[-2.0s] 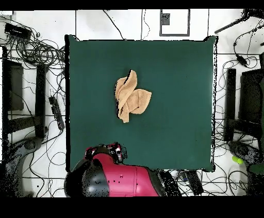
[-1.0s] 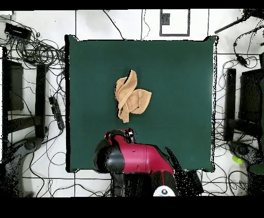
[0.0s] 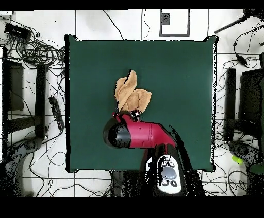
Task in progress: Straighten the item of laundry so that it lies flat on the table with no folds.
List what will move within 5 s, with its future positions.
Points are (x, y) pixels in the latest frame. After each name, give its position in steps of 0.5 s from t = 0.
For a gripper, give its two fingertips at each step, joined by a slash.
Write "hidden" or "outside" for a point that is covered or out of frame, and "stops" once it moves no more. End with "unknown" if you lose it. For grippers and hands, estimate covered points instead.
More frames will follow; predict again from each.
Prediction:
tan towel: (131, 97) (131, 97) (131, 97) (131, 97) (130, 97) (129, 97) (125, 98) (126, 98) (127, 98) (126, 98) (123, 99)
gripper: (127, 111)/(135, 110) (136, 108)/(144, 108) (139, 106)/(147, 106) (133, 102)/(142, 102) (130, 101)/(138, 102) (126, 101)/(133, 102) (118, 104)/(125, 105) (115, 108)/(123, 109) (115, 109)/(123, 110) (114, 109)/(122, 110) (111, 108)/(119, 109)

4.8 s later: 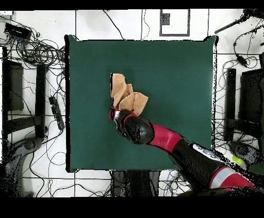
tan towel: (126, 99) (120, 99) (115, 100) (114, 100) (115, 100) (116, 100) (118, 100) (118, 103) stops
gripper: (112, 108)/(120, 109) (107, 108)/(115, 109) (102, 110)/(110, 110) (105, 110)/(113, 111) (112, 109)/(116, 109) (117, 107)/(117, 107) (121, 106)/(121, 106) (124, 111)/(124, 111) (124, 113)/(133, 113) (131, 114)/(140, 115) (135, 106)/(145, 107)

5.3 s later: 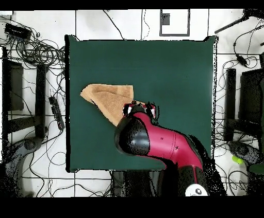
gripper: (138, 101)/(147, 102) (138, 97)/(148, 98) (141, 96)/(141, 96) (140, 96)/(140, 96) (136, 89)/(136, 89) (127, 88)/(136, 89) (126, 88)/(135, 89) (127, 88)/(127, 88) (126, 91)/(126, 91) (126, 92)/(126, 92) (126, 87)/(126, 87)

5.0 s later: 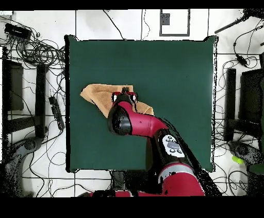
tan towel: (118, 104) (118, 104) (118, 104) (118, 104) (118, 104) (118, 104) (119, 102) (125, 99) (139, 93) (146, 90) (146, 90)
gripper: (126, 87)/(126, 87) (126, 84)/(126, 84) (126, 84)/(126, 84) (123, 88)/(123, 88) (123, 88)/(123, 88) (124, 88)/(124, 88) (124, 87)/(124, 87) (136, 84)/(136, 84) (166, 85)/(166, 85) (177, 87)/(177, 87) (180, 85)/(180, 85)

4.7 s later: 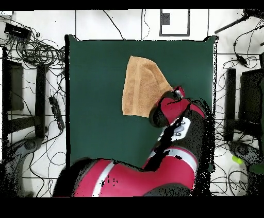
tan towel: (146, 90) (146, 90) (146, 90) (146, 90) (146, 90) (145, 90) (144, 90) (142, 89) (140, 88) stops
gripper: (179, 87)/(179, 87) (182, 85)/(182, 85) (193, 95)/(193, 95) (184, 100)/(184, 100) (171, 103)/(171, 103) (164, 103)/(164, 103) (157, 102)/(157, 102) (145, 103)/(145, 103) (140, 102)/(140, 102) (138, 104)/(138, 104) (138, 103)/(138, 103)

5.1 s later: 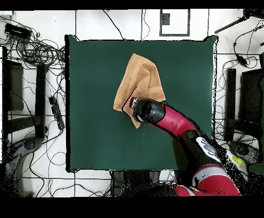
gripper: (137, 102)/(137, 102) (130, 100)/(130, 100) (125, 104)/(125, 104) (133, 99)/(133, 99) (147, 90)/(147, 90) (154, 87)/(154, 87) (161, 87)/(161, 87) (162, 92)/(162, 92) (162, 91)/(162, 91) (163, 91)/(163, 91) (174, 90)/(174, 90)

